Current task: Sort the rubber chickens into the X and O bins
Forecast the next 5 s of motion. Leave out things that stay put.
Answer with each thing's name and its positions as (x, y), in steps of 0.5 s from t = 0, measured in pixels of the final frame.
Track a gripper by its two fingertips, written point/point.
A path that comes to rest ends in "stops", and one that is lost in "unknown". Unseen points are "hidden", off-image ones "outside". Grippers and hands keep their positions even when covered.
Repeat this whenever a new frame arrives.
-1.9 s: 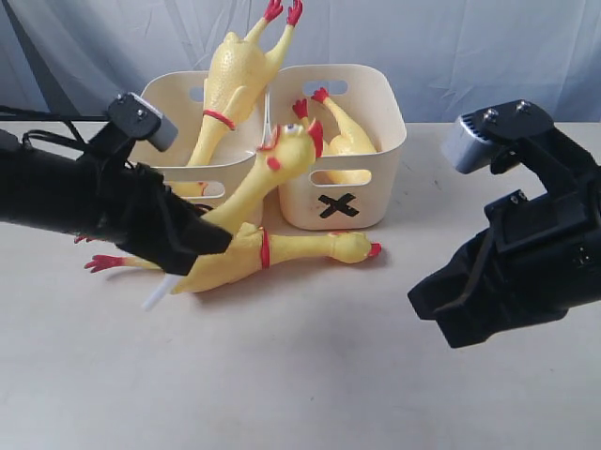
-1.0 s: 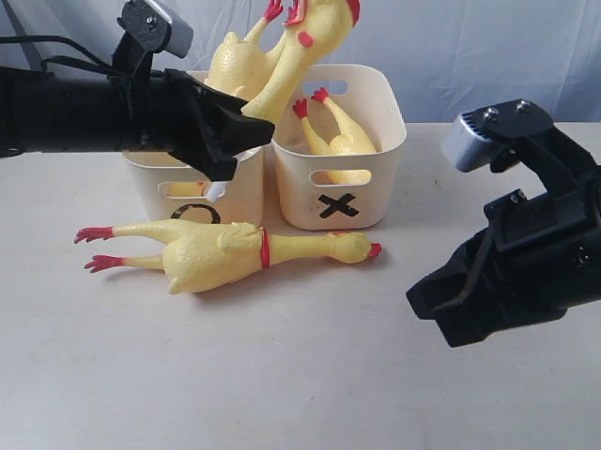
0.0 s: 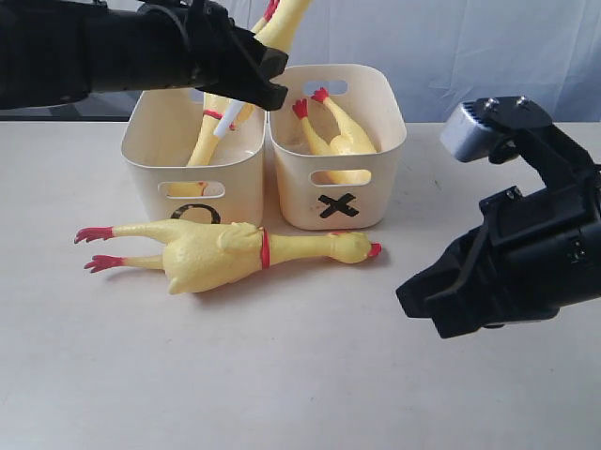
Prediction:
rubber chicken head and neck: (285, 21) (316, 18) (347, 16) (336, 34) (336, 34) (332, 88) (330, 120) stops
robot's left gripper: (256, 41)/(285, 60) (290, 42)/(318, 55) (321, 41)/(349, 53) (313, 64)/(341, 74) (311, 63)/(339, 72) (309, 62)/(342, 73) (307, 62)/(346, 74) (330, 39)/(348, 48) (322, 44)/(327, 47) (233, 79)/(233, 79) (178, 141)/(178, 141)

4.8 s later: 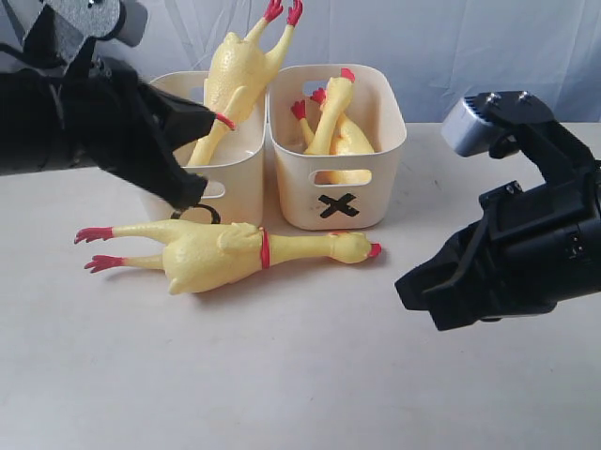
robot's left gripper: (210, 116)/(210, 116) (145, 137)/(145, 137) (150, 153)/(150, 153) (143, 141)/(143, 142) (188, 111)/(188, 112) (210, 111)/(211, 111) (185, 150)/(185, 151) (198, 181)/(198, 182) (192, 156)/(192, 156) (209, 182)/(209, 182) (252, 209)/(252, 211)

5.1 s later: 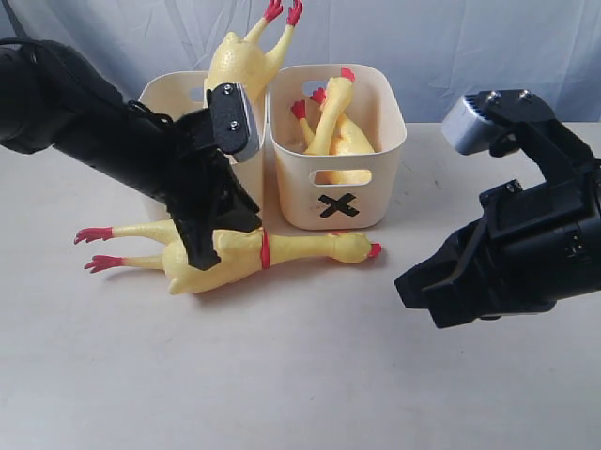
whole yellow rubber chicken: (226, 252) (226, 252) (226, 252) (226, 252) (226, 252) (226, 252) (226, 252) (226, 251) (226, 252) (224, 252) (209, 255)
robot's left gripper: (254, 212)/(256, 225) (292, 210)/(299, 245) (291, 213)/(297, 247) (289, 219)/(295, 251) (290, 210)/(295, 243) (291, 222)/(294, 257) (287, 215)/(293, 249) (288, 236)/(290, 270) (291, 239)/(293, 273) (287, 243)/(289, 269) (279, 260)/(279, 284)

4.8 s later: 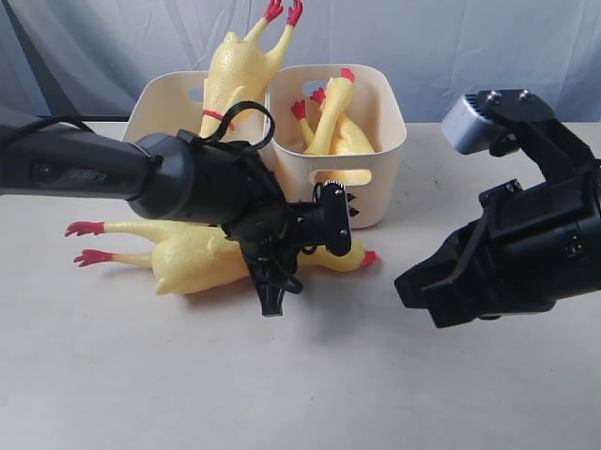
whole yellow rubber chicken: (218, 253) (195, 259) (204, 214) (147, 137) (59, 67) (40, 12) (76, 6) (111, 15) (151, 36) (177, 71) (191, 105)
robot's left gripper: (277, 252)/(278, 276) (266, 247)/(269, 272) (280, 176)/(291, 202) (221, 83)/(240, 107) outside outside outside outside outside outside (174, 30)/(189, 24)

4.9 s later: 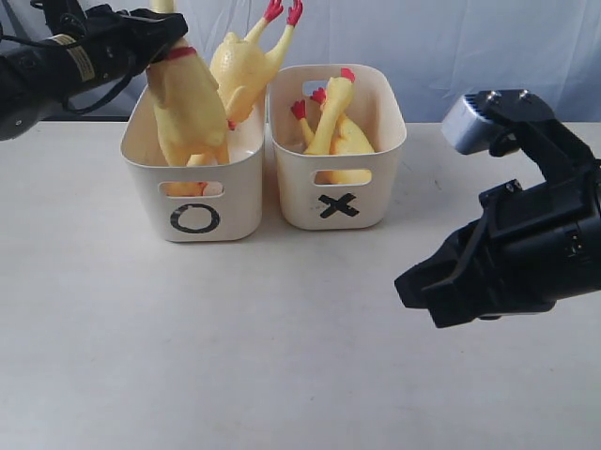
whole yellow rubber chicken: (189, 103) (199, 115) (205, 119) stops
robot's left gripper: (170, 26)/(185, 21) (189, 58)/(203, 53) (184, 72)/(212, 62) (156, 49)/(190, 46) (156, 21)/(187, 21) (200, 33)/(201, 33) (193, 52)/(193, 52) (128, 40)/(129, 40) (23, 46)/(23, 46) outside outside

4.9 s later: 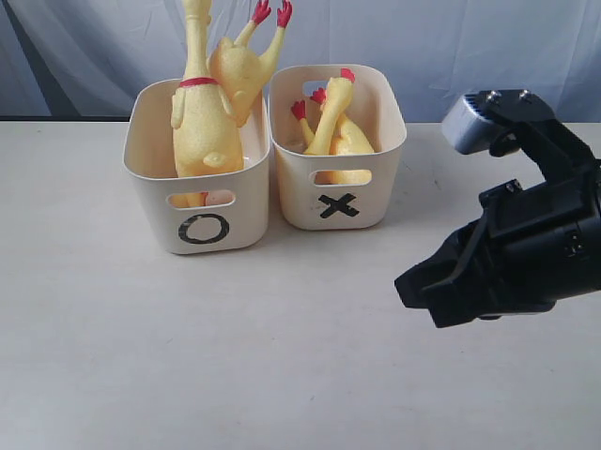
robot's right gripper: (399, 294)/(399, 294) (443, 242)/(443, 242) outside outside outside outside outside outside outside outside outside

